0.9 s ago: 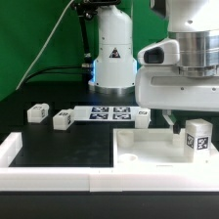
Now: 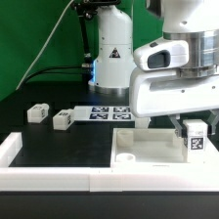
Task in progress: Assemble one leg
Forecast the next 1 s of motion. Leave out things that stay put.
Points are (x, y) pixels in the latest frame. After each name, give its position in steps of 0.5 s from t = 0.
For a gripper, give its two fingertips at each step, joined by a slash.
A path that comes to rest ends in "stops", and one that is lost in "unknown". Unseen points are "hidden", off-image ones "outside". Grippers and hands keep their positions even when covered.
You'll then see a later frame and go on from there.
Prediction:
white table leg with markers: (195, 144) (191, 143) (179, 142)
white square tabletop: (160, 151) (157, 150) (148, 148)
gripper: (185, 136)/(205, 134) (186, 135)/(204, 134) (174, 133)/(191, 137)

